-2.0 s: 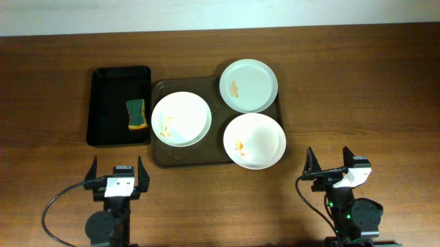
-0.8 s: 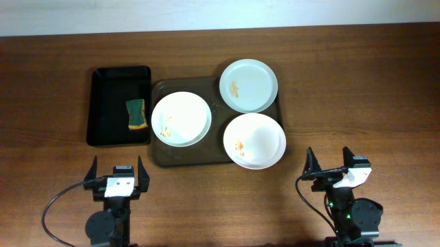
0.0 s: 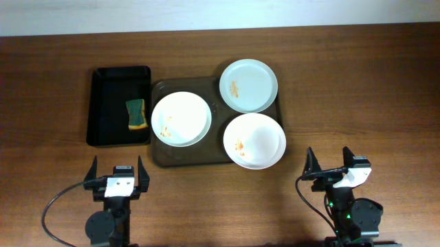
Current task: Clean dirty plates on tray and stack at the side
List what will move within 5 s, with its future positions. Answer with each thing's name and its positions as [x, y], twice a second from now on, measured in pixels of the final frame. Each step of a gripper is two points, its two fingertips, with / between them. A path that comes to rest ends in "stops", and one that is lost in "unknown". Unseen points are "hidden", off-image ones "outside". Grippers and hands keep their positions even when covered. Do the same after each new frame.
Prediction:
robot's left gripper: [99, 160]/[138, 159] [99, 160]/[138, 159] [98, 152]/[139, 153] [106, 153]/[136, 151] [103, 116]/[136, 106] [108, 104]/[140, 94] [106, 102]/[138, 93] [105, 95]/[134, 89] [116, 103]/[139, 98] [130, 114]/[144, 110] [143, 112]/[143, 112]
robot's right gripper: [309, 148]/[342, 146] [305, 148]/[338, 143] [304, 148]/[336, 140] [293, 105]/[322, 99] [236, 111]/[264, 98] [204, 84]/[230, 70] [206, 103]/[220, 101] [206, 114]/[212, 113] stops

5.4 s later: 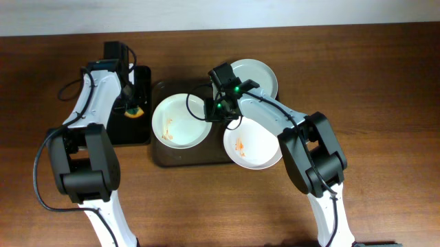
green and yellow sponge: [134, 106] [133, 106] [161, 106] [181, 116] [177, 104] [182, 119] [178, 103] [179, 105] [183, 114] [180, 112] [180, 106]
pale green plate: [182, 121] [182, 121] [187, 113] [190, 110] [191, 110] [191, 111] [191, 110] [191, 112] stops
robot's left gripper: [135, 104]/[135, 104] [134, 104]/[134, 104] [174, 101]/[174, 101] [179, 115]/[179, 115] [178, 99]/[178, 99] [194, 121]/[194, 121] [170, 102]/[170, 102] [191, 115]/[191, 115] [177, 117]/[177, 117] [192, 103]/[192, 103] [175, 107]/[175, 107]
robot's right gripper: [209, 114]/[209, 114] [209, 114]/[209, 114] [216, 107]/[217, 107] [218, 106]/[218, 106] [218, 106]/[218, 106] [218, 106]/[218, 106] [218, 106]/[218, 106] [218, 112]/[218, 112] stops

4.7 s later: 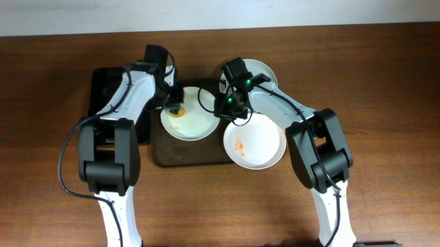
green and yellow sponge: [176, 106] [182, 106] [188, 105] [195, 105] [188, 118] [178, 104] [191, 124] [173, 72] [163, 74] [161, 74] [168, 86]
pale green plate: [190, 114] [190, 115] [190, 115] [190, 116] [190, 115] [190, 115] [190, 117] [194, 112] [215, 105] [207, 82] [201, 88]
robot's left gripper: [179, 103]/[179, 103] [189, 111]/[189, 111] [170, 120]/[170, 120] [197, 102]/[197, 102] [178, 124]/[178, 124] [179, 103]/[179, 103] [196, 124]/[196, 124] [178, 73]/[178, 73] [168, 74]/[168, 74] stops
robot's right gripper: [218, 112]/[218, 112] [218, 113]/[218, 113] [218, 113]/[218, 113] [218, 113]/[218, 113] [218, 113]/[218, 113] [218, 113]/[218, 113] [217, 113]/[217, 113] [223, 110]/[223, 110] [246, 99]/[246, 99] [235, 87]/[235, 87] [230, 109]/[230, 109]

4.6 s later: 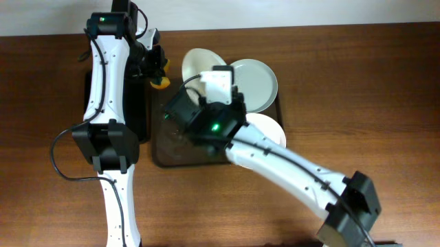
green and yellow sponge: [160, 74] [171, 90] [177, 103] [178, 108] [177, 101] [177, 103] [177, 101] [174, 102] [173, 97] [171, 82] [170, 75]
pale green plate: [205, 77] [200, 91] [196, 100] [195, 102] [193, 104] [193, 104] [192, 104] [189, 106] [184, 116] [203, 100] [222, 78]
robot's left gripper: [164, 75]/[164, 75] [171, 78]/[171, 78] [182, 106]/[182, 106] [176, 105]/[176, 105] [171, 95]/[171, 95] [171, 100]/[171, 100] [171, 100]/[171, 100] [169, 89]/[169, 89] [186, 109]/[186, 109] [174, 75]/[174, 75] [174, 75]/[174, 75]
robot's right gripper: [237, 90]/[237, 90] [226, 106]/[226, 106] [223, 106]/[223, 106] [219, 111]/[219, 111] [215, 120]/[215, 120] [210, 113]/[221, 113] [217, 106]/[217, 106] [213, 109]/[213, 109] [211, 111]/[211, 111] [226, 106]/[226, 106] [258, 83]/[258, 83]

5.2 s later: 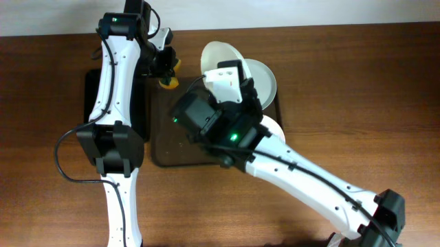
green and yellow sponge: [170, 75] [168, 77] [168, 77] [168, 77] [168, 77] [168, 77] [168, 77] [168, 77] [175, 101] [185, 132] [187, 125]
pale green plate: [225, 73] [286, 70] [314, 93] [327, 113] stops
pinkish white plate: [254, 141] [254, 141] [254, 141] [254, 141] [254, 141] [213, 137] [199, 133] [196, 126] [195, 122] stops
robot's left gripper: [174, 75]/[174, 75] [173, 77]/[173, 77] [172, 76]/[172, 76] [172, 76]/[172, 76] [172, 76]/[172, 76] [172, 76]/[172, 76] [172, 76]/[172, 76] [171, 76]/[171, 76] [188, 104]/[188, 104] [186, 135]/[186, 135] [176, 130]/[176, 130]
robot's right gripper: [252, 84]/[252, 84] [316, 75]/[316, 76] [359, 98]/[360, 98] [342, 106]/[364, 122] [279, 134]/[291, 137] [248, 140]/[248, 140] [223, 128]/[236, 130] [223, 127]/[228, 128] [224, 125]/[224, 125] stops

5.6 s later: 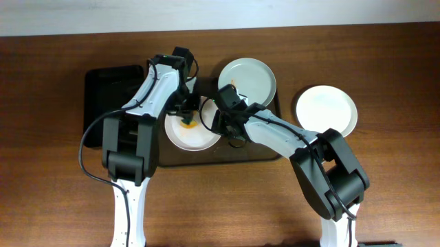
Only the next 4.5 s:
green and yellow sponge: [189, 117] [193, 114] [197, 110] [177, 131] [187, 144] [183, 131] [173, 113] [175, 111] [175, 107] [175, 101]
pinkish white plate: [194, 123] [194, 123] [193, 122] [190, 127] [190, 128] [190, 125] [190, 121] [191, 120] [197, 125] [206, 133]
robot's left gripper: [191, 116]/[191, 116] [191, 123]/[191, 123] [214, 113]/[214, 113] [177, 132]/[177, 132] [204, 138]/[204, 138] [177, 136]/[177, 136] [190, 108]/[190, 108] [178, 126]/[178, 126] [201, 119]/[201, 119] [178, 101]/[178, 101]
robot's right gripper: [223, 125]/[223, 125] [222, 125]/[222, 125] [221, 125]/[221, 125] [219, 128]/[219, 128] [219, 128]/[219, 128] [219, 128]/[219, 128] [219, 127]/[219, 127] [219, 127]/[219, 127] [219, 127]/[219, 127] [236, 132]/[236, 132]

